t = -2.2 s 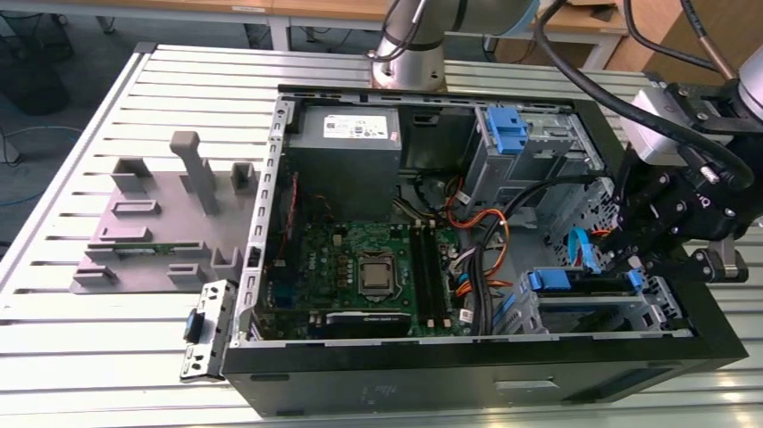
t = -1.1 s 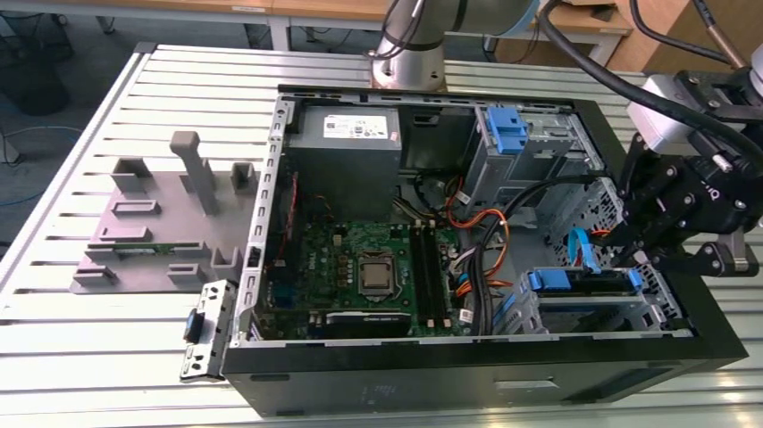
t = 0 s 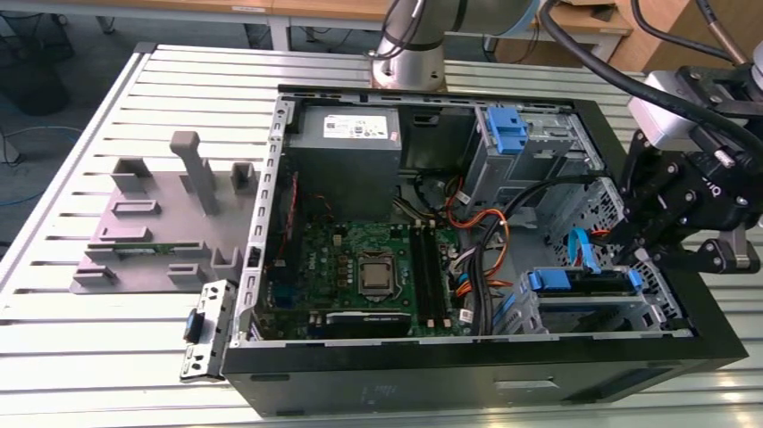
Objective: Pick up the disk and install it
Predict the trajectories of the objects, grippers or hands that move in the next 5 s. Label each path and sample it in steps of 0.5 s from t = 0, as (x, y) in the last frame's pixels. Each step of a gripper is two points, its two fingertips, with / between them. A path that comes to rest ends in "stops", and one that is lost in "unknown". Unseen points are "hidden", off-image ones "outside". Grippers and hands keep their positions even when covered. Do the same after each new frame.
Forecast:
black two-finger robot gripper: (604, 238)/(615, 258) (606, 235)/(615, 255) (608, 232)/(616, 253) (609, 229)/(618, 250) (613, 229)/(622, 248) (616, 228)/(625, 247) (620, 228)/(628, 246) stops

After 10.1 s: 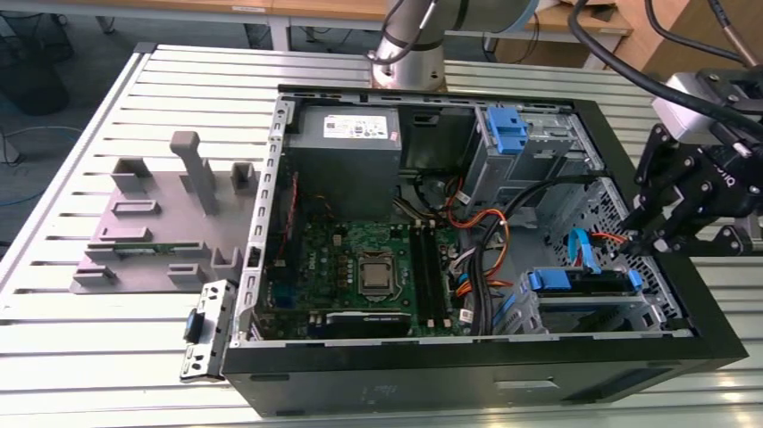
black SATA power connector with orange wires: (624, 247) (624, 247) (624, 247) (623, 247) (621, 248) (619, 249) (613, 248) (611, 250) (613, 254) (614, 259) (615, 262)
black two-finger robot gripper: (621, 226)/(632, 251) (618, 229)/(629, 253) (615, 232)/(626, 256) (617, 234)/(624, 252) (619, 237)/(623, 249) (619, 240)/(621, 247) (614, 239)/(616, 247) (612, 242)/(614, 250) (613, 246)/(615, 254) (614, 251)/(616, 259) (614, 254)/(616, 262)

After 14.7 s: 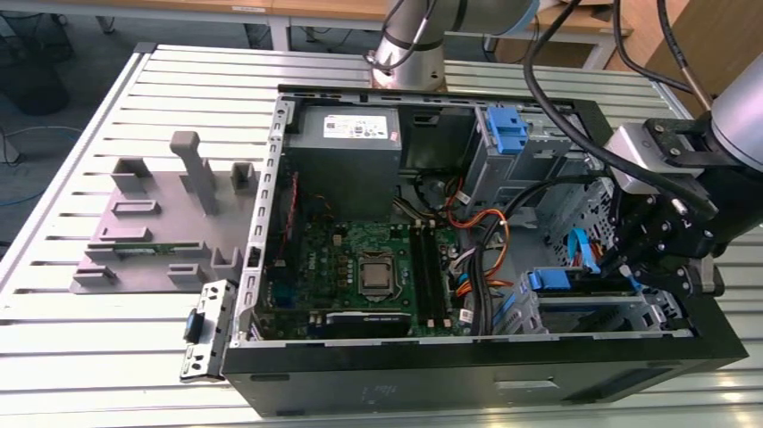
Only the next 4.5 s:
black two-finger robot gripper: (600, 260)/(603, 269) (599, 260)/(603, 269) (599, 259)/(603, 268) (602, 256)/(607, 267) (604, 253)/(610, 265) (607, 250)/(613, 264) stops

